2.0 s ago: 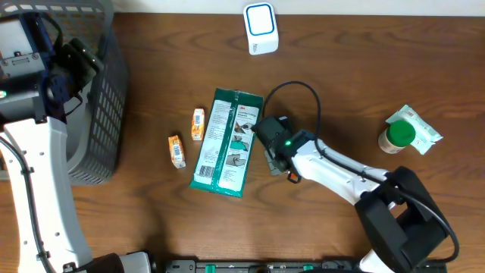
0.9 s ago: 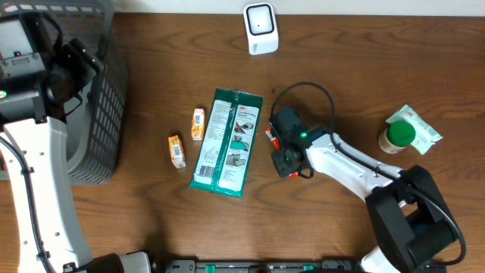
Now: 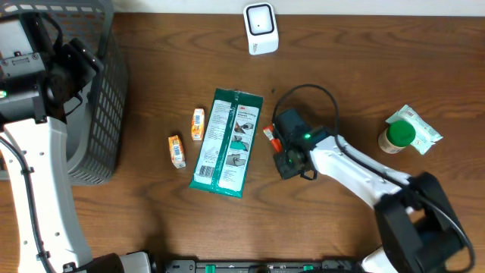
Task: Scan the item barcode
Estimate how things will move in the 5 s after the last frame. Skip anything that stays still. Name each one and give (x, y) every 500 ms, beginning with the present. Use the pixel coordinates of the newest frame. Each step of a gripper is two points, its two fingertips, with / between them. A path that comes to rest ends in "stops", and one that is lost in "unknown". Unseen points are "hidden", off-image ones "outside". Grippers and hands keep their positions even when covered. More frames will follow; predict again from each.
red coffee stick sachet: (280, 149) (274, 119) (264, 110) (263, 108) (310, 93) (322, 91) (325, 93) (328, 95) stops
gray plastic basket: (58, 91) (58, 91) (97, 99) (111, 108) (111, 108) (97, 114) (79, 121) (65, 127) stops
small orange tissue pack: (198, 124) (198, 124) (198, 124) (215, 115) stops
small orange tissue pack: (177, 152) (177, 152) (186, 152) (212, 142) (212, 142) (210, 142) (208, 142) stops
robot's left gripper: (58, 83)/(90, 60) (68, 92)/(104, 65) (168, 90)/(203, 82) (113, 79)/(151, 65) (212, 88)/(214, 88) (227, 126)/(228, 126) (150, 137)/(152, 136) (114, 108)/(116, 107) (59, 125)/(60, 124) (8, 228)/(9, 223) (46, 243)/(47, 239)
robot's right gripper: (288, 165)/(289, 164) (279, 138)/(280, 138) (269, 129)/(269, 129) (267, 128)/(267, 128) (310, 110)/(311, 110) (325, 113)/(326, 114) (326, 114)/(327, 114) stops

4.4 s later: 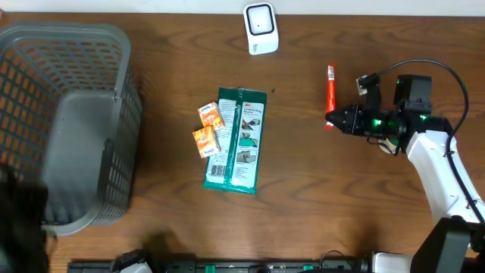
red coffee stick sachet: (330, 96) (331, 96) (331, 96) (331, 96) (331, 96) (331, 96) (326, 91) (308, 81) (284, 69) (270, 61) (264, 56)
gray plastic basket: (65, 127) (65, 127) (65, 127) (65, 119) (63, 101) (61, 91) stops
robot's left gripper: (5, 203)/(6, 199) (45, 242)/(46, 238) (50, 245)/(51, 240) (61, 238)/(62, 234) (56, 203)/(58, 200) (48, 188)/(50, 184) (70, 141)/(73, 139) (195, 100)/(202, 99) (245, 74)/(263, 83) (253, 61)/(272, 72) (253, 56)/(272, 67)
robot's right gripper: (329, 116)/(329, 116) (329, 116)/(330, 116) (329, 116)/(330, 116) (329, 116)/(330, 116) (329, 116)/(330, 116) (329, 116)/(330, 117) (329, 117)/(329, 117) (307, 107)/(307, 107) (281, 95)/(281, 95) (265, 87)/(265, 87) (260, 83)/(260, 83)

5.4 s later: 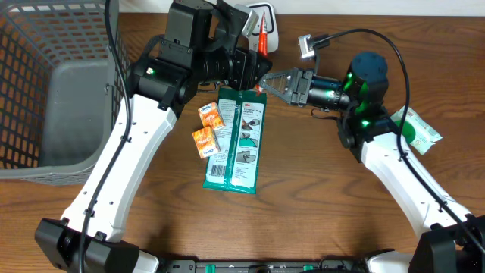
red coffee stick sachet: (261, 54) (259, 51) (259, 49) (256, 48) (254, 53) (239, 59) hidden hidden hidden hidden (247, 17)
robot's left gripper: (252, 53)/(270, 64) (252, 52)/(269, 61) (254, 54)/(267, 60) (259, 56)/(264, 58) (258, 57)/(259, 57) (243, 68)/(244, 69) (212, 23)/(214, 24) (239, 12)/(240, 14) (245, 11)/(246, 12) (244, 21)/(244, 22) (244, 20)/(244, 21)
robot's right gripper: (258, 81)/(258, 82) (255, 79)/(256, 79) (256, 76)/(256, 76) (252, 75)/(252, 75) (251, 74)/(254, 77) (268, 86)/(274, 91) (293, 125)/(306, 133) (305, 141)/(336, 150) stops

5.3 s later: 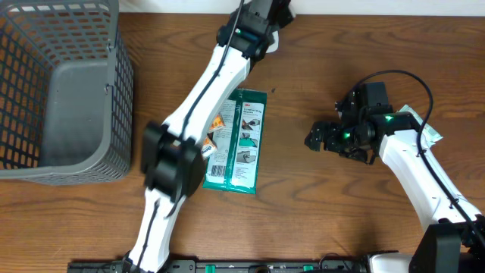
red coffee stick sachet: hidden (282, 77) (318, 115) (344, 149) (344, 149) hidden (338, 145) stops
robot's left gripper: (251, 21)/(252, 22) (284, 81)/(285, 82) (322, 116)/(326, 119) (299, 104)/(325, 119) (169, 100)/(203, 101) (151, 125)/(183, 124) (115, 127)/(147, 120) (130, 110)/(161, 102) (110, 84)/(143, 73) (68, 115)/(101, 96) (75, 124)/(107, 105)
robot's right gripper: (306, 140)/(338, 149) (326, 132)/(350, 144) (354, 116)/(383, 132) (353, 117)/(382, 133) (310, 144)/(331, 148) (317, 166)/(332, 168) (338, 166)/(354, 169) (313, 137)/(339, 139) (221, 122)/(246, 106) (182, 144)/(197, 129) (183, 152)/(192, 142)

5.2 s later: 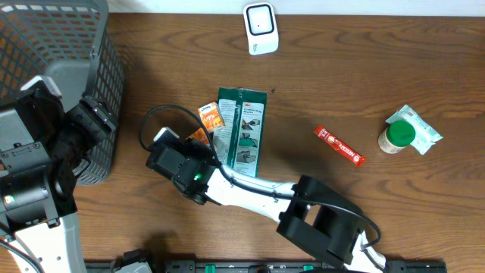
small orange tissue pack: (202, 144) (204, 144) (204, 145) (201, 148) (200, 150) (201, 149) (201, 149) (177, 136) (214, 60) (243, 9) (255, 6)
robot's right gripper: (184, 153)/(192, 143) (196, 156)/(202, 148) (201, 151)/(201, 151) (185, 129)/(189, 125) (183, 150)/(195, 137) (192, 163)/(202, 149) (199, 156)/(200, 154) (183, 143)/(184, 143) (230, 54)/(230, 54) (245, 5)/(245, 5) outside

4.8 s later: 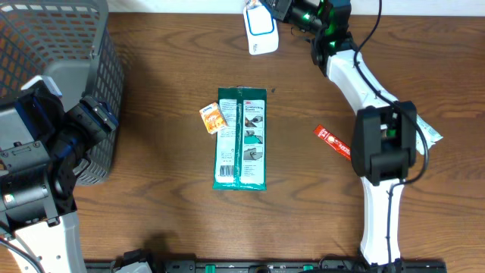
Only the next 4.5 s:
small orange tissue pack: (254, 0) (257, 16) (264, 17) (267, 13) (292, 28) (322, 83) (352, 138) (352, 136) (352, 135) (359, 137)
robot's right gripper: outside (262, 19)/(262, 19) (268, 19)/(268, 19) (269, 11)/(269, 11) (300, 27)/(300, 27) (335, 109)/(335, 109) (326, 132)/(360, 129) (339, 128)/(339, 128) (312, 131)/(317, 131) (332, 135)/(338, 135)

